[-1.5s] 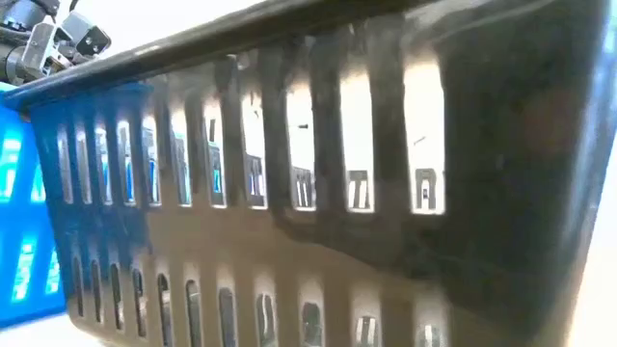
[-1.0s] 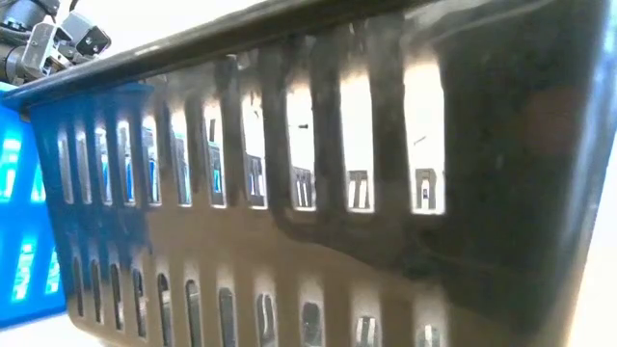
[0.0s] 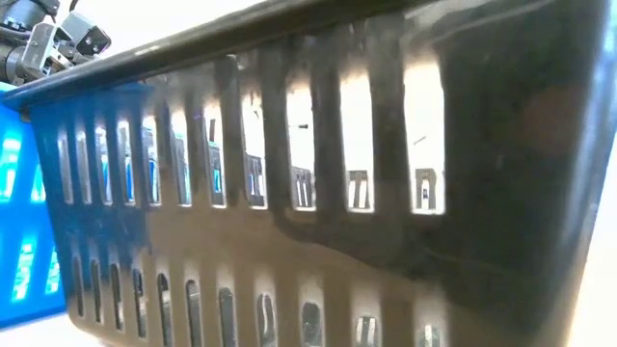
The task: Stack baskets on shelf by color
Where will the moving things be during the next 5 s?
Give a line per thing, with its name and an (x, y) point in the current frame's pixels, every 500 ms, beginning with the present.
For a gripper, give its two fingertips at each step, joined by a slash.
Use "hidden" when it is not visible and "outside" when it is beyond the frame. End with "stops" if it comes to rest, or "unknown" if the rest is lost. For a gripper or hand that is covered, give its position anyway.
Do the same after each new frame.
robot gripper: (101, 96)/(85, 101) (101, 96)/(85, 101) (101, 96)/(85, 101) (111, 96)/(95, 101) (123, 95)/(108, 100) (134, 93)/(119, 99) (145, 90)/(128, 97) (156, 87)/(137, 94) (153, 90)/(134, 97) (132, 105)/(113, 110) (121, 114)/(101, 117)

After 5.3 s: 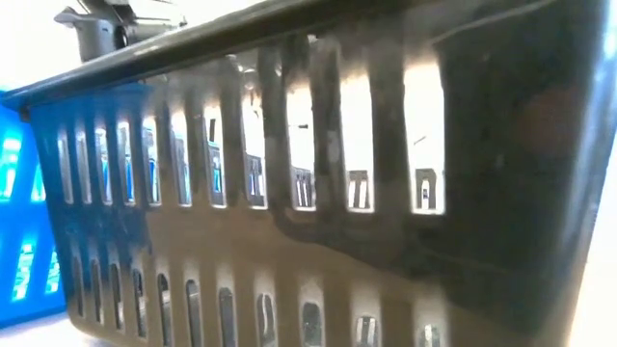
robot gripper: (121, 111)/(101, 114) (149, 95)/(129, 99) (154, 95)/(137, 99) outside outside outside (310, 141)/(306, 138) (310, 142)/(306, 139) (312, 157)/(300, 154) (313, 166)/(297, 164) (313, 166)/(297, 164)

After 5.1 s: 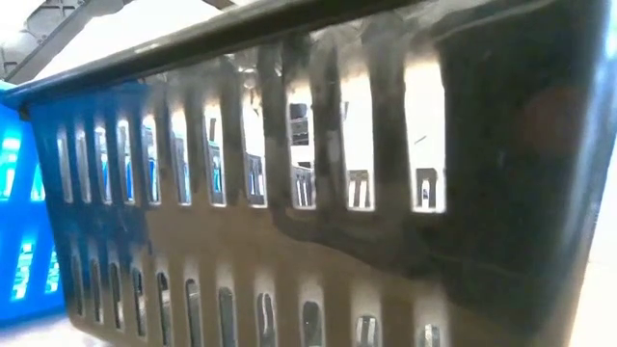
robot gripper: (313, 166)/(297, 164) outside outside outside outside (159, 101)/(140, 108) (127, 109)/(107, 114) (73, 123)/(52, 123) (50, 137)/(23, 139) (46, 140)/(19, 143) outside

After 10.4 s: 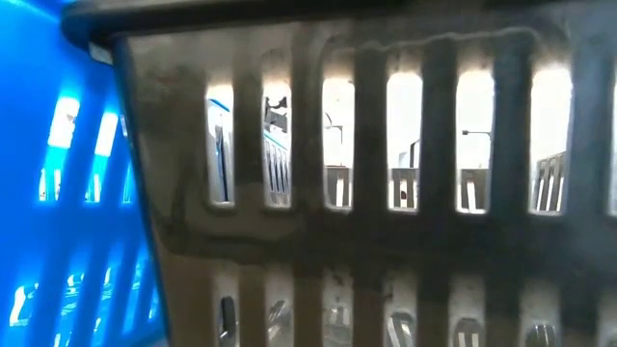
robot gripper: (301, 147)/(291, 148) (270, 145)/(260, 145) outside outside (393, 124)/(388, 122) (401, 152)/(393, 148) (401, 153)/(393, 149) outside outside outside outside

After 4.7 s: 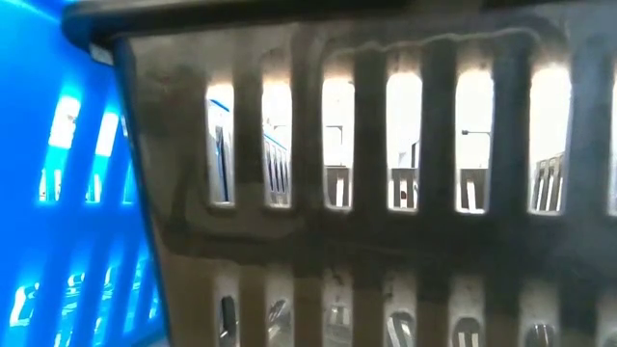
robot gripper: outside outside outside (537, 130)/(525, 130) (526, 147)/(513, 147) (508, 144)/(497, 144) (486, 140)/(476, 140) outside outside outside outside

